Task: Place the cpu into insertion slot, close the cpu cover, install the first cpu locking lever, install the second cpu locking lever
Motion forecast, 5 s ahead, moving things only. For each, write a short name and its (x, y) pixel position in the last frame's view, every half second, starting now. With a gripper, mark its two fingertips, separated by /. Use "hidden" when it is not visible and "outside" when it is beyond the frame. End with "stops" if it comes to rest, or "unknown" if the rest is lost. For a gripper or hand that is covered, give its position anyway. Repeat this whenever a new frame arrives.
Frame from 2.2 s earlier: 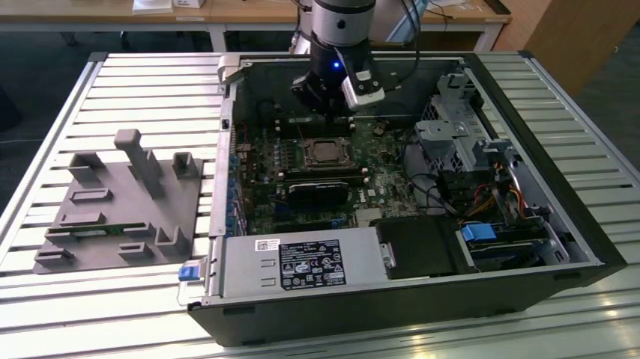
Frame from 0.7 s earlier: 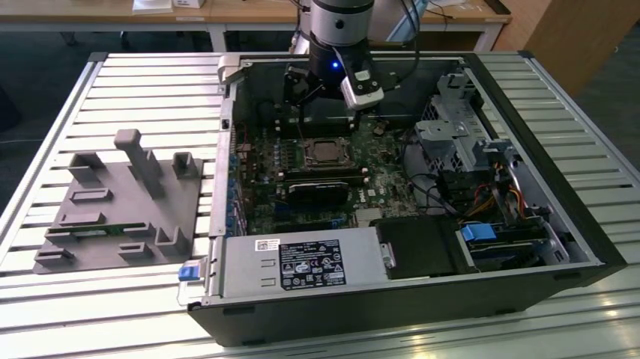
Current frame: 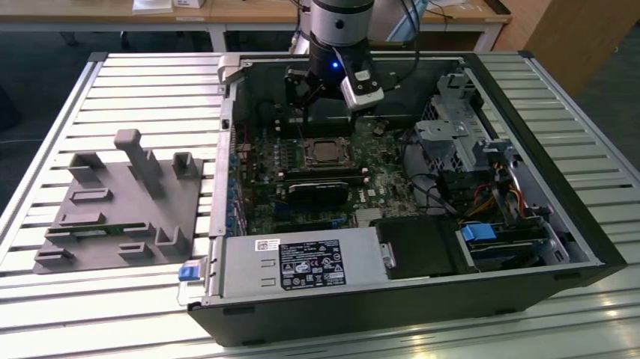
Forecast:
gripper: (349, 135)/(308, 130) (349, 135)/(308, 130) (349, 135)/(308, 130) (347, 135)/(310, 131) (345, 136)/(312, 132) (343, 136)/(314, 133) (342, 136)/(314, 133) (342, 136)/(314, 133) (342, 136)/(314, 133) (333, 136)/(323, 135) (332, 136)/(324, 135)

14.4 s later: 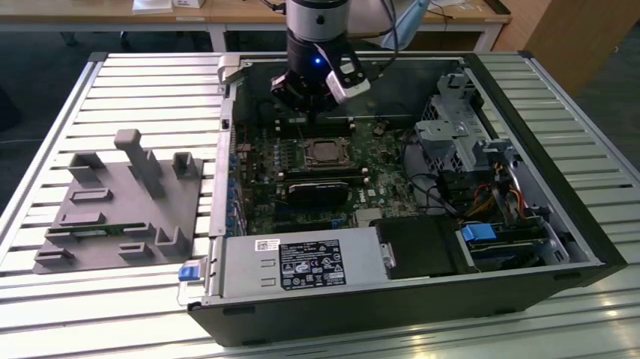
gripper: (311, 132)/(311, 132) (308, 132)/(308, 132) (305, 132)/(304, 132) (303, 132)/(303, 132) (302, 131)/(301, 131) (300, 131)/(300, 131) (299, 131)/(298, 131) (296, 130)/(296, 130) (294, 130)/(293, 130) stops

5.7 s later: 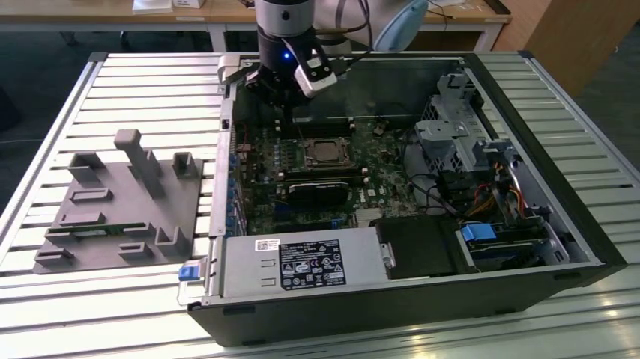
metal cpu locking lever: (300, 131) (300, 131) (300, 131) (300, 131) (301, 130) (302, 130) (304, 129) (305, 129) (308, 129) (312, 130) (316, 131)
gripper: (288, 126)/(288, 126) (288, 125)/(288, 125) (289, 125)/(288, 125) (291, 125)/(291, 125) (291, 125)/(291, 125) (291, 125)/(291, 125) (294, 125)/(293, 125) (300, 125)/(300, 125) (305, 125)/(305, 125) stops

